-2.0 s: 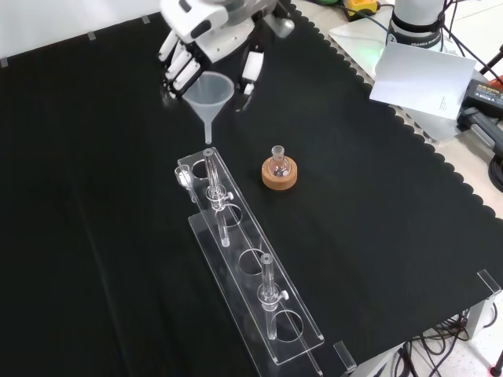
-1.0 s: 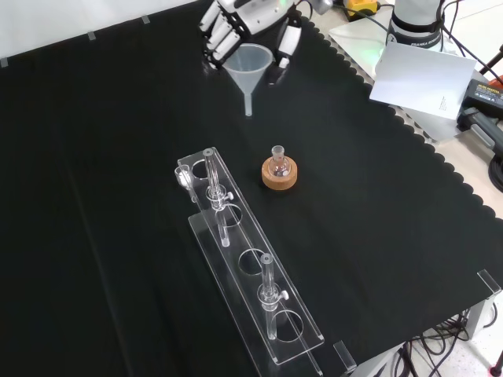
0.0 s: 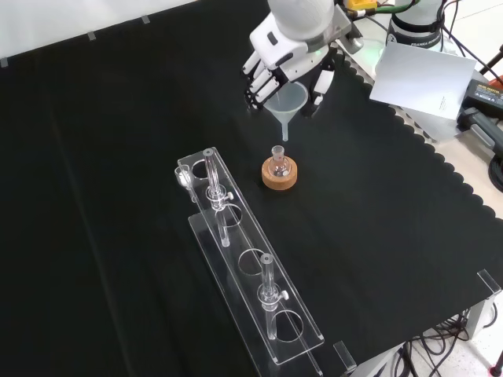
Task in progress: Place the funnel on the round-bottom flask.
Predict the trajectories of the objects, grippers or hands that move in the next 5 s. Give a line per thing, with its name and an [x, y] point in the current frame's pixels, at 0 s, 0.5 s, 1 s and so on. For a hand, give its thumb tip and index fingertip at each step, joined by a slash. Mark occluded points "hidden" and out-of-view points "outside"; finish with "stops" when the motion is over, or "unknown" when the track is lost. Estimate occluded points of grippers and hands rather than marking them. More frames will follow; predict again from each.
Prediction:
translucent plastic funnel: [284, 104] [284, 111] [285, 117] [277, 115] [272, 113] [272, 116] [272, 122] [274, 126] [275, 130] stops
white five-fingered robot hand: [307, 115]/[257, 110] [306, 121]/[256, 117] [307, 126]/[258, 123] [298, 124]/[250, 122] [294, 123]/[244, 120] [294, 125]/[245, 123] [294, 131]/[246, 130] [295, 135]/[248, 134] [297, 140]/[250, 138] stops

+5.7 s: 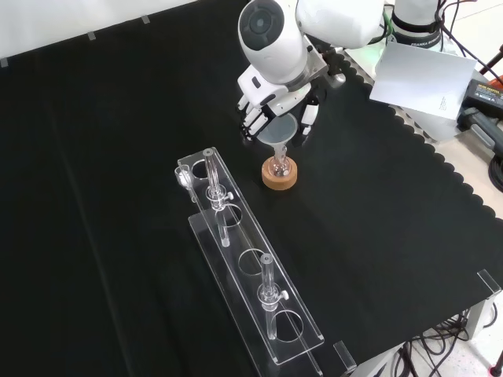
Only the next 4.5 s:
white five-fingered robot hand: [299, 144]/[252, 142] [299, 145]/[252, 143] [300, 146]/[253, 145] [301, 148]/[255, 148] [302, 147]/[255, 148] [301, 146]/[254, 148] [305, 147]/[254, 148] [310, 148]/[254, 149] [315, 147]/[253, 146] [322, 140]/[250, 132]

